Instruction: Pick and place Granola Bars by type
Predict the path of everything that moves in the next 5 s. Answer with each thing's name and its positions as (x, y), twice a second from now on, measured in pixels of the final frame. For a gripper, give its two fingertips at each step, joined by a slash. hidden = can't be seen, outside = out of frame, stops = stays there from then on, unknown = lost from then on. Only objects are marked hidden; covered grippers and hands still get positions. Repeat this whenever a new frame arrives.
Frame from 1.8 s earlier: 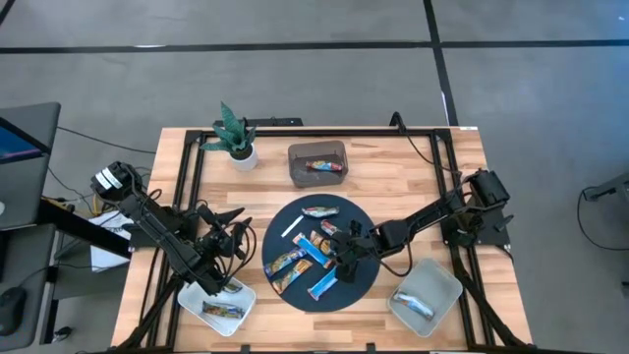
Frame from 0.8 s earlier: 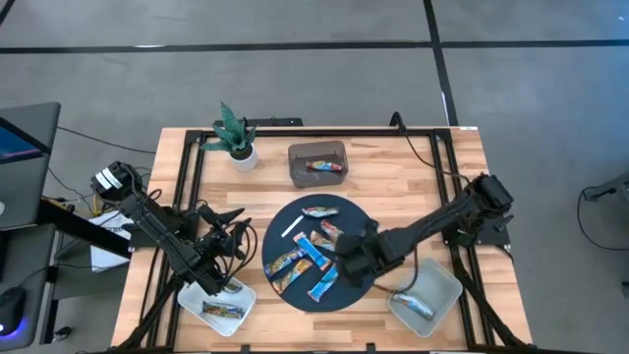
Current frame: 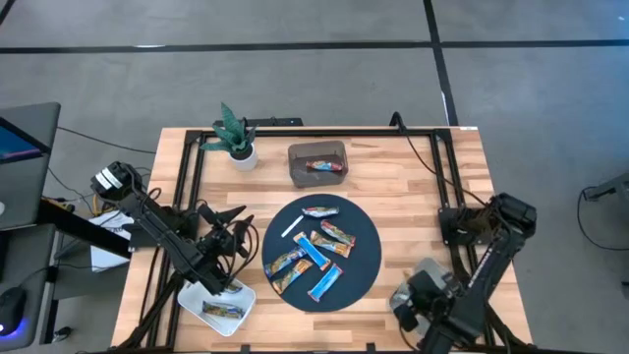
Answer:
robot's left gripper: (246, 206)/(253, 215) (248, 203)/(255, 211) (252, 208)/(258, 217) (285, 260)/(283, 272) (290, 250)/(288, 261) (288, 247)/(287, 259) (288, 249)/(286, 261) (287, 249)/(286, 260) (291, 252)/(290, 252) (279, 245)/(279, 245) (237, 267)/(237, 267)
robot's right gripper: (414, 293)/(414, 293) (422, 298)/(425, 296) (393, 278)/(400, 269) (363, 264)/(369, 256) (366, 269)/(371, 261) (369, 278)/(373, 269) (368, 281)/(372, 272) (368, 280)/(372, 272) (368, 280)/(372, 272) (368, 281)/(372, 272) (361, 268)/(366, 260)

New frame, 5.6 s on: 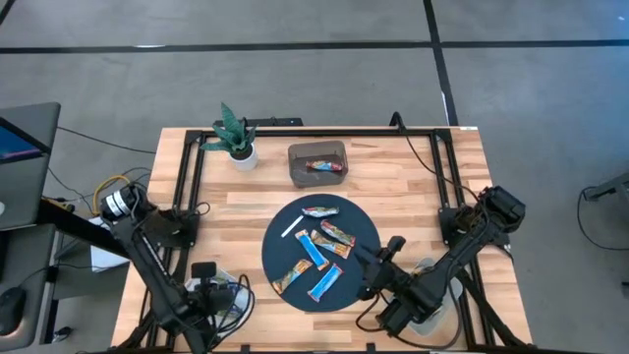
robot's left gripper: (216, 294)/(216, 296) (218, 275)/(219, 287) (239, 261)/(243, 271) (237, 245)/(242, 256) stops
robot's right gripper: (355, 252)/(359, 245) (351, 243)/(355, 235) (322, 247)/(323, 238) (312, 212)/(313, 205) (304, 216)/(304, 208) (311, 217)/(311, 209) (315, 217)/(316, 210) (317, 215)/(317, 213) (317, 218)/(317, 218) (309, 186)/(309, 186) (316, 157)/(316, 157)

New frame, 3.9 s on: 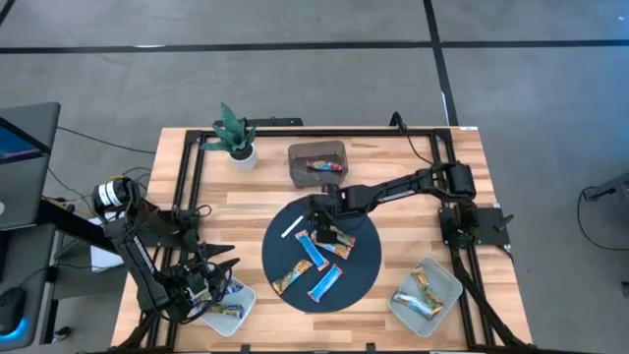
red granola bar: (338, 233) (338, 233) (338, 233) (338, 233) (338, 233) hidden hidden hidden hidden hidden (323, 218)
robot's left gripper: (234, 247)/(239, 257) (234, 246)/(239, 257) (234, 246)/(239, 257) (234, 246)/(239, 256) (234, 244)/(239, 255) (236, 245)/(241, 255) (244, 228)/(250, 237) (246, 221)/(252, 230) stops
robot's right gripper: (317, 216)/(317, 216) (310, 199)/(310, 199) (317, 158)/(317, 158) (313, 160)/(315, 157) (308, 191)/(311, 180) (326, 237)/(330, 228) (337, 242)/(342, 232) (341, 242)/(346, 232) (341, 238)/(345, 230) (344, 235)/(344, 234) (337, 235)/(337, 234)

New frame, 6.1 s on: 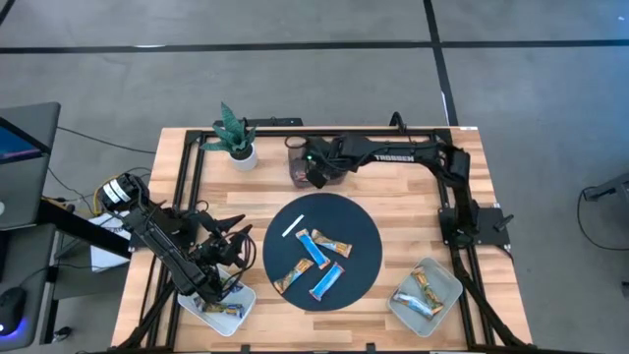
robot's left gripper: (245, 215)/(251, 224) (245, 215)/(251, 224) (247, 217)/(253, 225) (247, 217)/(253, 226) (246, 216)/(252, 225) (245, 217)/(251, 226) (250, 247)/(254, 256) (276, 281)/(274, 288) (289, 292)/(284, 299) (288, 286)/(284, 293) (287, 284)/(282, 292)
robot's right gripper: (323, 162)/(327, 158) (313, 201)/(319, 189) (323, 238)/(328, 227) (325, 248)/(331, 233) (326, 248)/(331, 234) (324, 250)/(329, 236) (325, 256)/(328, 241) (320, 261)/(321, 245) (331, 254)/(335, 239) (327, 251)/(333, 236) (328, 250)/(333, 236)

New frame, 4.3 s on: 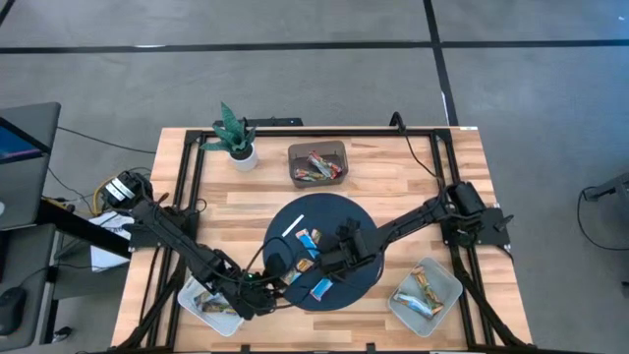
gold granola bar: (331, 244) (331, 244) (331, 244) (333, 244) (349, 251) hidden hidden hidden hidden hidden hidden
robot's left gripper: (289, 288)/(285, 295) (287, 285)/(282, 292) (287, 284)/(282, 292) (286, 284)/(281, 291) (286, 283)/(281, 290) (286, 283)/(282, 290) (295, 282)/(290, 289) (315, 292)/(310, 300) (321, 297)/(315, 303) (323, 288)/(317, 295) (320, 287)/(314, 294)
robot's right gripper: (330, 252)/(335, 238) (327, 249)/(333, 235) (330, 249)/(335, 237) (333, 243)/(334, 243) (349, 244)/(349, 244) (390, 287)/(390, 287) (415, 307)/(417, 306) (393, 299)/(403, 289) (374, 295)/(381, 283) (367, 300)/(371, 291) (365, 300)/(369, 290)

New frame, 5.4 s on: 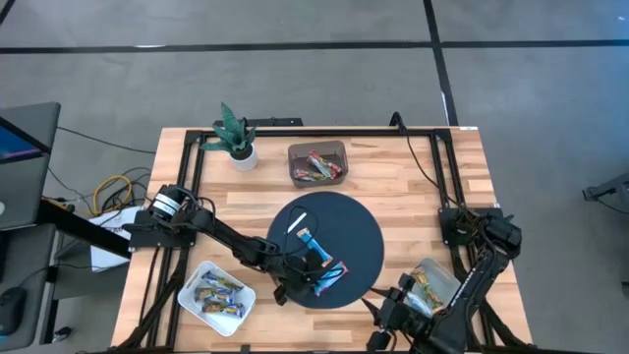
light blue granola bar: (330, 278) (332, 269) (332, 224) (331, 178) (312, 161) (311, 164) (310, 166) stops
robot's left gripper: (318, 285)/(315, 289) (320, 279)/(320, 279) (327, 269)/(327, 269) (328, 193)/(328, 193) (310, 170)/(310, 170) (302, 167)/(302, 167) (298, 159)/(297, 166) (299, 158)/(298, 167) (284, 200)/(281, 211) (254, 236)/(251, 246) (246, 234)/(244, 245)
robot's right gripper: (363, 298)/(367, 288) (362, 298)/(367, 288) (363, 299)/(367, 290) (362, 300)/(367, 291) (361, 299)/(366, 289) (358, 294)/(362, 284) (356, 292)/(361, 283) (356, 291)/(361, 282) (345, 270)/(351, 262) (317, 260)/(321, 251) (312, 237)/(316, 229)

